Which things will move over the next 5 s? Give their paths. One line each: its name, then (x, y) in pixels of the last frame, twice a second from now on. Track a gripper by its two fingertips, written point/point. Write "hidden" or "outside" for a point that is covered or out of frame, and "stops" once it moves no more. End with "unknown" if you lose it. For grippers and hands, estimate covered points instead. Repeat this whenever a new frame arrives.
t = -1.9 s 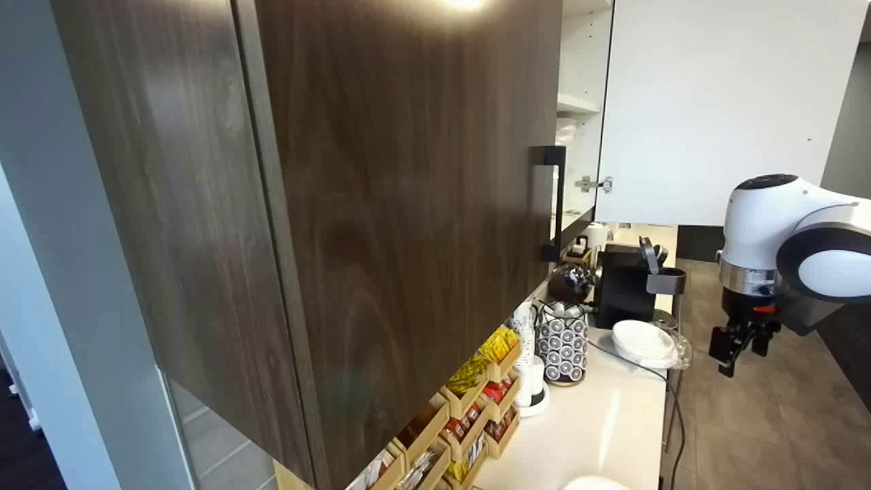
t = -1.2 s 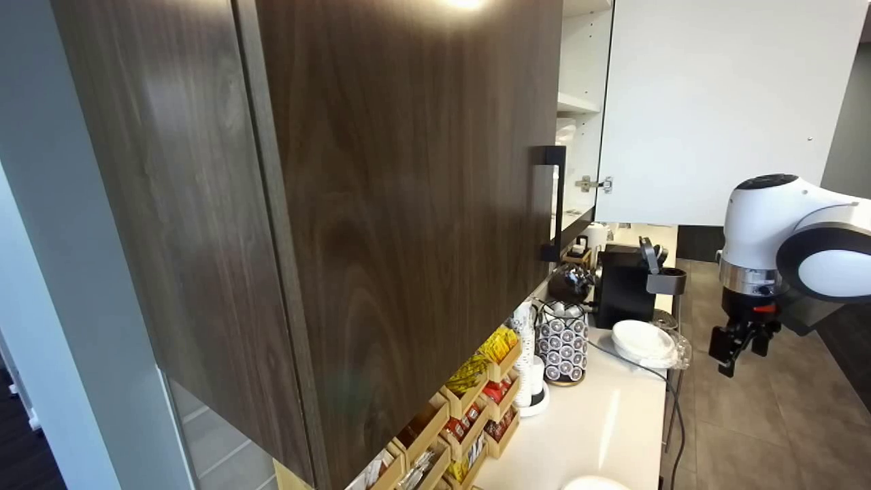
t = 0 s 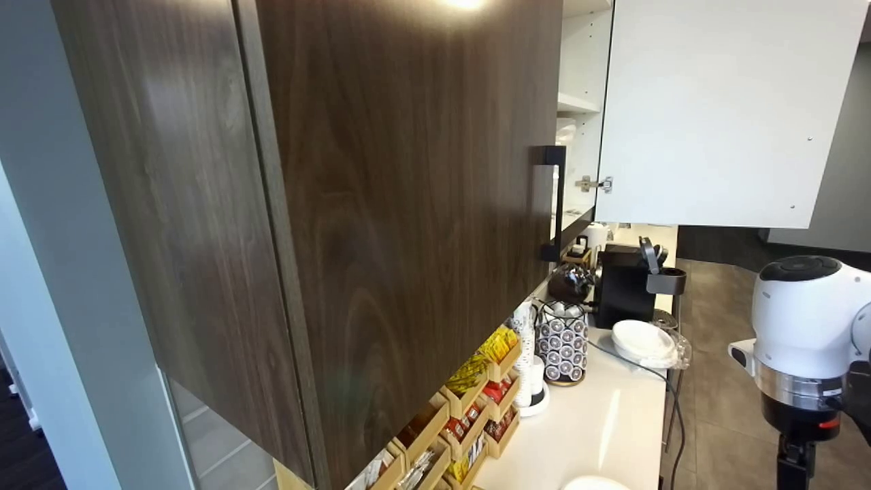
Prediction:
gripper: (800, 459)/outside (801, 459)/outside (796, 457)/outside (681, 419)/(670, 450) (650, 430)/(639, 459) (648, 429)/(637, 458) (653, 438)/(638, 465) (663, 467)/outside (658, 469)/outside (636, 473)/outside (637, 484)/outside

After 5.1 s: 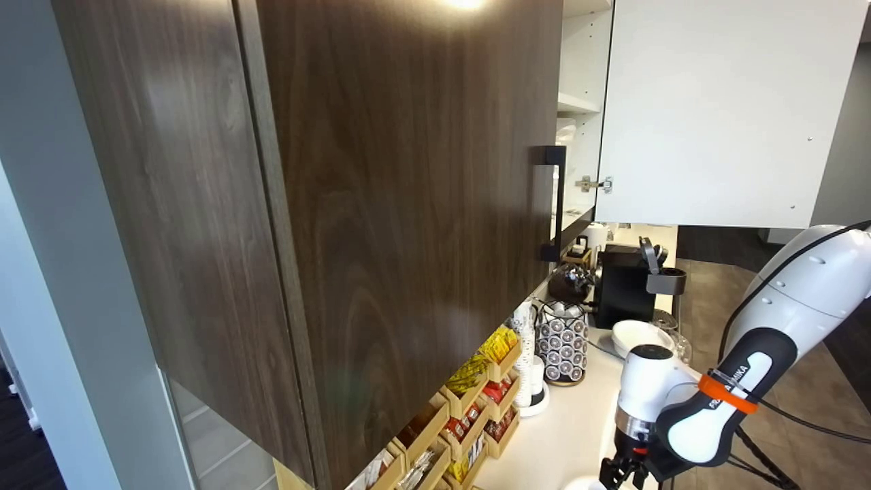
gripper: (636, 486)/outside outside outside outside outside (614, 485)/(612, 485) (614, 476)/(614, 476) (621, 472)/(607, 473) (636, 483)/(604, 487) outside outside

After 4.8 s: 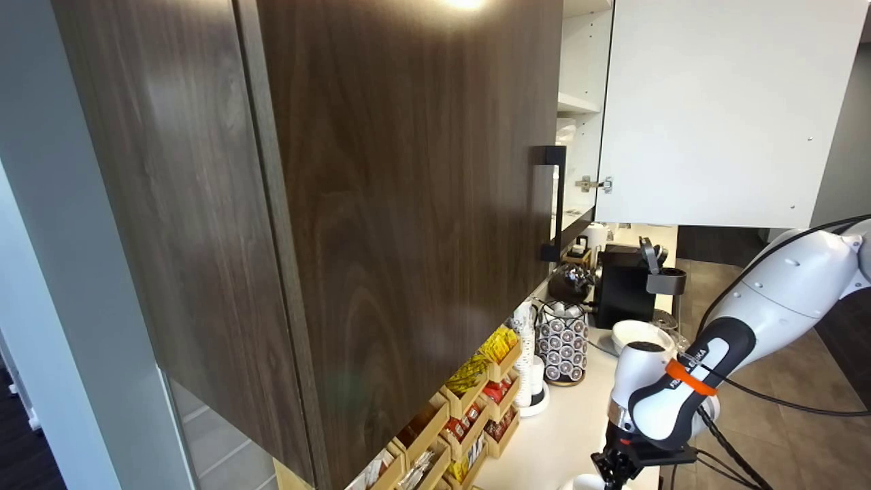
gripper: outside (610, 489)/(609, 489) (607, 481)/(606, 481) (615, 480)/(614, 480) (611, 476)/(610, 475) (610, 470)/(607, 470) (614, 474)/(611, 474) (638, 488)/(613, 485) (647, 489)/(606, 482) outside/(605, 487) outside

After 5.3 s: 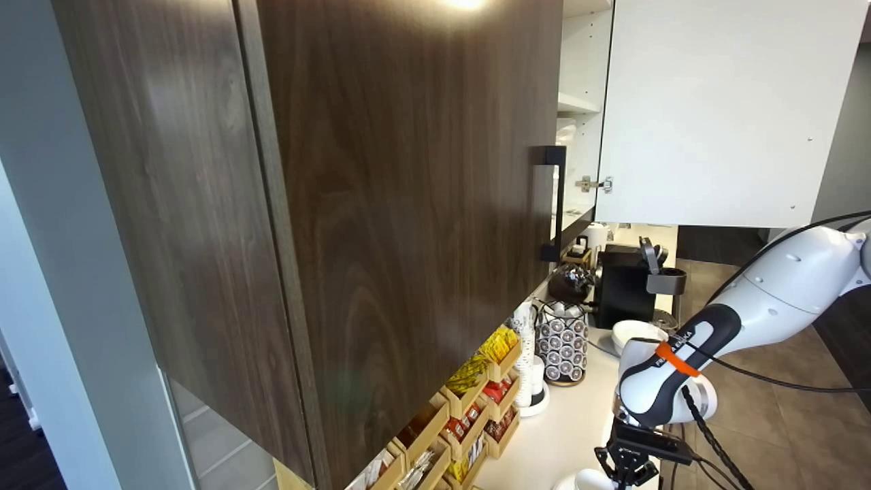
patterned white paper cup: (595, 483) (593, 483) (590, 482) (587, 482) (587, 482) (584, 482) (582, 480) (586, 478) (595, 477) (605, 476) (609, 461)
gripper: outside outside (615, 484)/(606, 481) (627, 487)/(595, 477) outside/(594, 484) outside outside (599, 474)/(598, 473) (616, 478)/(614, 477) (634, 479)/(632, 478) (627, 464)/(626, 464)

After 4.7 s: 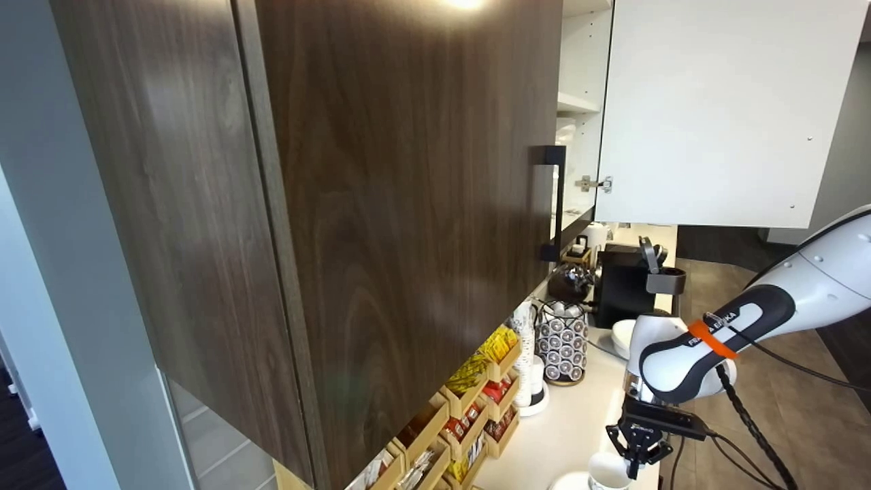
patterned white paper cup: (608, 476) (609, 453) (610, 430) (621, 434) (633, 445) stops
gripper: (633, 477)/(632, 477) (624, 450)/(623, 450) (628, 422)/(627, 421) (647, 431)/(646, 430) (654, 445)/(653, 444) (651, 441)/(650, 440) (649, 435)/(638, 427) (659, 437)/(629, 417) (658, 440)/(622, 423) (662, 442)/(626, 426) (669, 460)/(634, 446)

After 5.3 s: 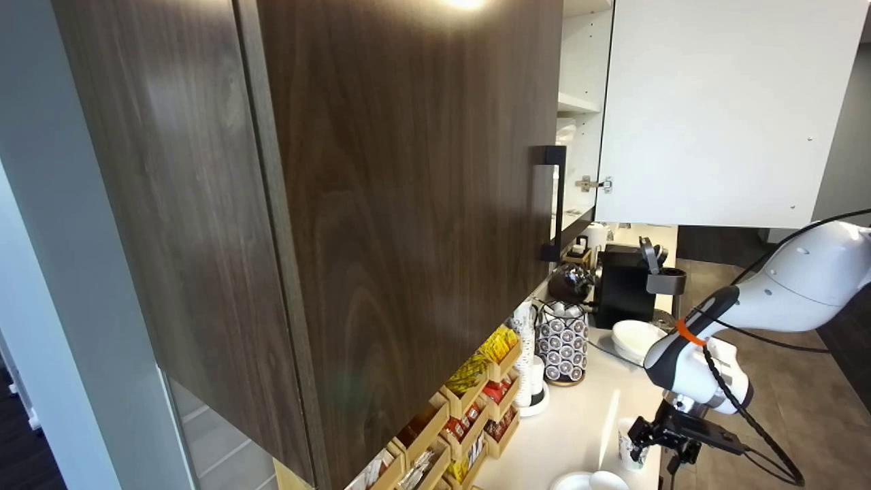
gripper: (669, 473)/(635, 461) outside/(636, 484) outside/(634, 484) outside/(636, 489) outside outside outside outside outside outside outside

